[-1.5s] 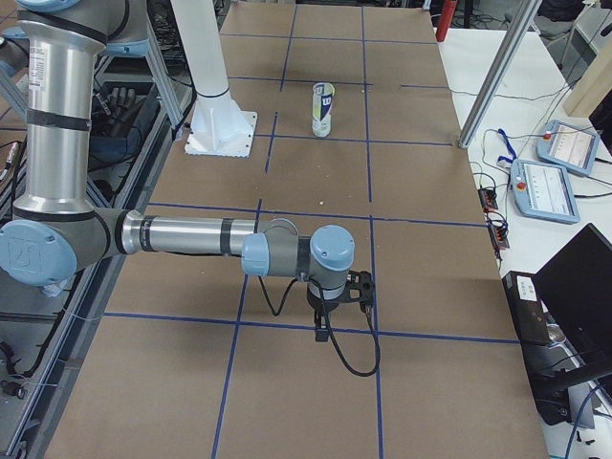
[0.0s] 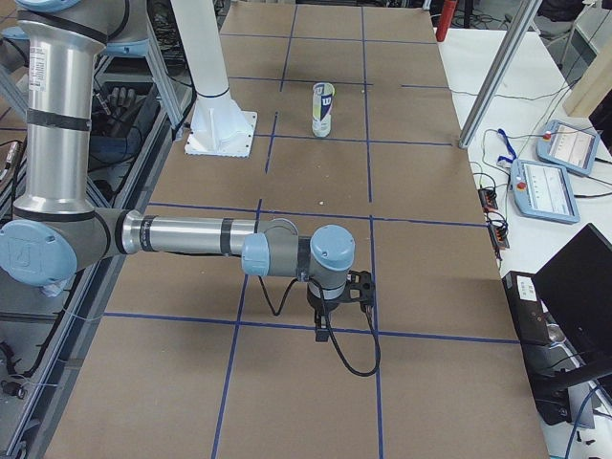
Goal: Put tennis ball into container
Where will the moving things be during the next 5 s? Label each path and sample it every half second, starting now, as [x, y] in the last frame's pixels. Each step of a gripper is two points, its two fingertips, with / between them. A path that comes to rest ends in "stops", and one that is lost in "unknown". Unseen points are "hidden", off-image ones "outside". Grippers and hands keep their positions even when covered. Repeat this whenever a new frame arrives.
yellow tennis ball: [326, 90] [326, 90] [326, 90] [326, 90] [326, 90] [326, 90] [326, 90] [326, 90] [327, 81] [329, 61] [330, 60]
right gripper: outside outside [349, 27]/[349, 19] [345, 51]/[345, 42] [338, 70]/[338, 62] [332, 82]/[333, 73] [328, 90]/[329, 82] [326, 92]/[327, 85] [326, 84]/[327, 77] [328, 64]/[329, 57] [331, 65]/[329, 57]

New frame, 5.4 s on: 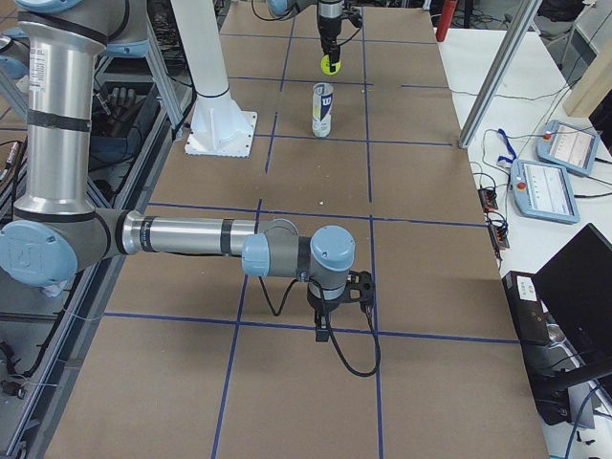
yellow tennis ball: [331, 65] [327, 77] [325, 86] [324, 90] stops
right gripper: [333, 70]/[330, 61] [330, 77]/[327, 69] [331, 77]/[328, 70] [340, 62]/[338, 54] [349, 47]/[347, 38] outside outside outside outside outside outside

